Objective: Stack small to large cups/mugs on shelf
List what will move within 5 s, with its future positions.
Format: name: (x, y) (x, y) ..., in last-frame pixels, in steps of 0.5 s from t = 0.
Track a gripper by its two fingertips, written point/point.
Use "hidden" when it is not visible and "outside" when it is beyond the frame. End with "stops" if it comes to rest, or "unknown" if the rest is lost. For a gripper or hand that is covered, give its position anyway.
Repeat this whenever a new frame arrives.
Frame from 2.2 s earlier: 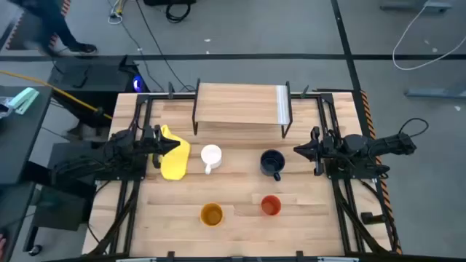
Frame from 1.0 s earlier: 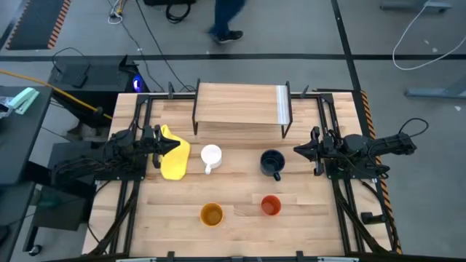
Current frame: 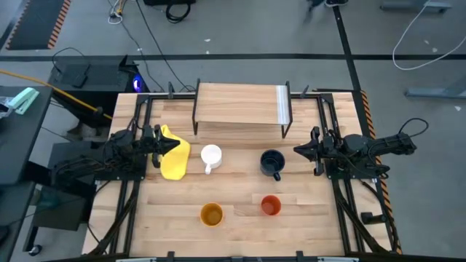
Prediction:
robot's left gripper: (180, 142)/(180, 143) (178, 136)/(178, 137) (178, 138)/(178, 138) (180, 150)/(180, 150) (184, 152)/(184, 152) (185, 154)/(185, 154) stops
robot's right gripper: (293, 150)/(293, 148) (293, 149)/(293, 148) (301, 140)/(301, 140) (291, 164)/(291, 163) (291, 159)/(291, 159) (297, 172)/(298, 171) (301, 185)/(302, 184) (298, 184)/(299, 183) (297, 183)/(298, 183) (290, 179)/(291, 179) (287, 176)/(289, 176)

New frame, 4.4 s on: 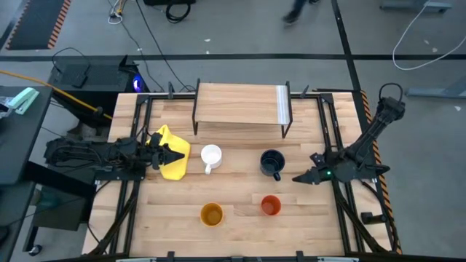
robot's right gripper: (291, 179)/(292, 179) (287, 175)/(289, 175) (285, 177)/(286, 177) (283, 177)/(285, 177) (283, 175)/(284, 176) (281, 176)/(283, 176) (278, 177)/(280, 177) (275, 177)/(277, 177) (271, 178)/(273, 178) stops

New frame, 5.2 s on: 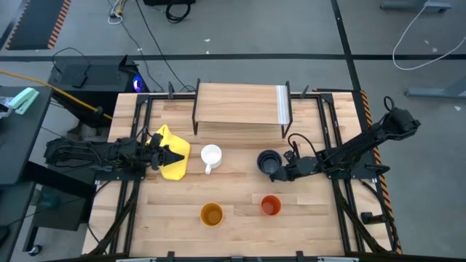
dark blue mug: (269, 163) (269, 163) (266, 160) (265, 150) (260, 134) (255, 117) (258, 109) (267, 107) (269, 105) stops
robot's right gripper: (270, 177)/(270, 177) (269, 177)/(269, 177) (264, 175)/(264, 175) (261, 163)/(261, 163) (248, 130)/(248, 130) (247, 122)/(247, 122) (243, 117)/(243, 117) (258, 115)/(258, 116) (257, 114)/(257, 114) (257, 116)/(257, 116) (263, 115)/(263, 116)

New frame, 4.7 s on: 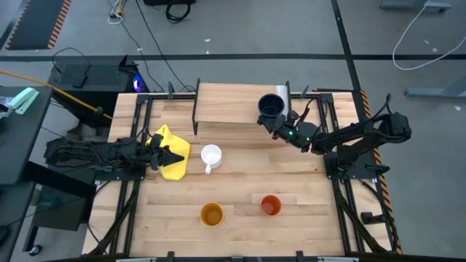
robot's right gripper: (260, 116)/(260, 116) (263, 115)/(263, 116) (262, 115)/(262, 117) (263, 117)/(263, 119) (266, 117)/(266, 119) (267, 115)/(267, 117) (268, 121)/(268, 122) (271, 130)/(271, 132) (284, 149)/(283, 150) (285, 160)/(285, 161) (283, 166)/(283, 167)

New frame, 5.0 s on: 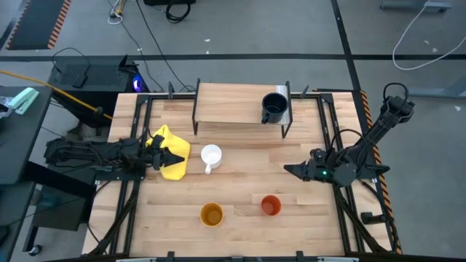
robot's left gripper: (185, 159)/(185, 160) (185, 160)/(185, 160) (185, 160)/(185, 160) (182, 157)/(182, 157) (187, 168)/(187, 168) (184, 175)/(184, 175) (186, 192)/(186, 192) (192, 204)/(193, 204) (202, 209)/(203, 210) (205, 207)/(205, 208) (206, 208)/(207, 209)
robot's right gripper: (283, 166)/(283, 167) (285, 174)/(285, 174) (300, 180)/(301, 178) (302, 182)/(304, 180) (303, 180)/(305, 178) (303, 181)/(305, 178) stops

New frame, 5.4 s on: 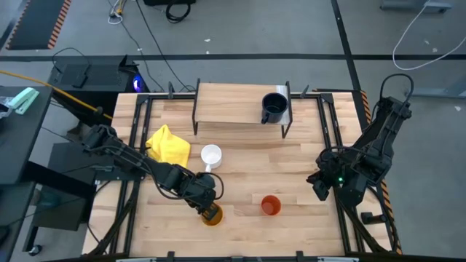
tall yellow-orange cup: (212, 214) (212, 214) (212, 214) (212, 216) (214, 219) (216, 220) (217, 218) (219, 217) (220, 216) (224, 215) (227, 213)
robot's left gripper: (208, 207)/(209, 208) (204, 202)/(205, 203) (209, 203)/(210, 204) (207, 201)/(210, 205) (204, 205)/(207, 209) (195, 201)/(198, 204) (206, 206)/(207, 207) (212, 203)/(212, 204) (214, 199)/(214, 199) (218, 200)/(219, 201) (212, 197)/(212, 197)
robot's right gripper: (307, 180)/(309, 178) (307, 180)/(309, 177) (307, 180)/(309, 177) (307, 180)/(309, 177) (306, 178)/(308, 175) (293, 190)/(295, 187) (293, 191)/(295, 188) (293, 191)/(295, 188) (293, 190)/(295, 187) (288, 191)/(289, 188) (268, 190)/(269, 187)

